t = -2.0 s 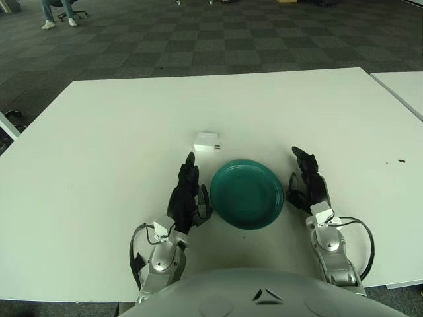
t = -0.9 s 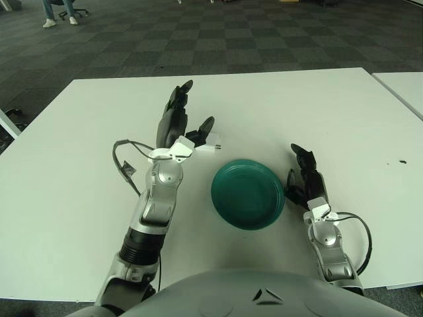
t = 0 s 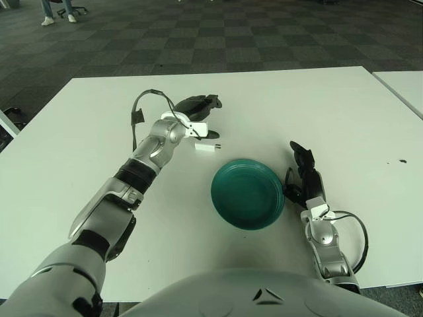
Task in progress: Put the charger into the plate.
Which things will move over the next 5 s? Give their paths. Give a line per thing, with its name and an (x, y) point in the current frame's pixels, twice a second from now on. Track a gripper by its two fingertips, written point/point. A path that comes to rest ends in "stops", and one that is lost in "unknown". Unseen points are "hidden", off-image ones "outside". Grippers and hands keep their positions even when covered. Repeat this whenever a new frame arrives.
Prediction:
white charger: (207, 142) (207, 142) (207, 142) (207, 142) (206, 141) (203, 137) (200, 136) (200, 134) (199, 128) (207, 127) (223, 138)
left gripper: (219, 136)/(220, 107) (214, 156)/(217, 128) (215, 159)/(218, 132) (217, 157)/(218, 131) (215, 155)/(218, 131) (205, 146)/(214, 130) (201, 145)/(212, 132) (200, 143)/(213, 132) (199, 138)/(213, 129) (207, 138)/(223, 129) (221, 152)/(240, 143)

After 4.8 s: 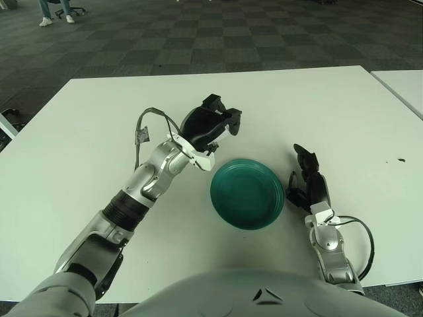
white charger: (217, 131) (232, 149) (243, 169) (247, 185) (247, 191) (246, 195) (246, 196) (243, 201) stops
left gripper: (215, 144)/(234, 135) (228, 164)/(250, 156) (238, 186)/(263, 180) (243, 202)/(269, 197) (244, 208)/(271, 203) (242, 211)/(267, 204) (250, 219)/(269, 194) (258, 211)/(269, 185) (259, 206)/(268, 179) (250, 183)/(258, 148) (217, 162)/(214, 133)
right gripper: (293, 172)/(294, 145) (293, 171)/(294, 145) (287, 174)/(290, 147) (285, 178)/(288, 151) (287, 177)/(286, 154) (292, 170)/(288, 152) (294, 167)/(287, 150) (291, 168)/(281, 149) (290, 168)/(280, 149) (292, 167)/(285, 147) (294, 169)/(289, 146)

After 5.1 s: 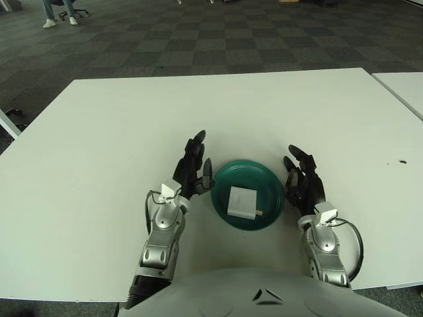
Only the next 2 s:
left gripper: (209, 158)/(204, 131) (200, 157)/(193, 130) (192, 168)/(184, 143) (192, 172)/(184, 146) (193, 176)/(184, 149)

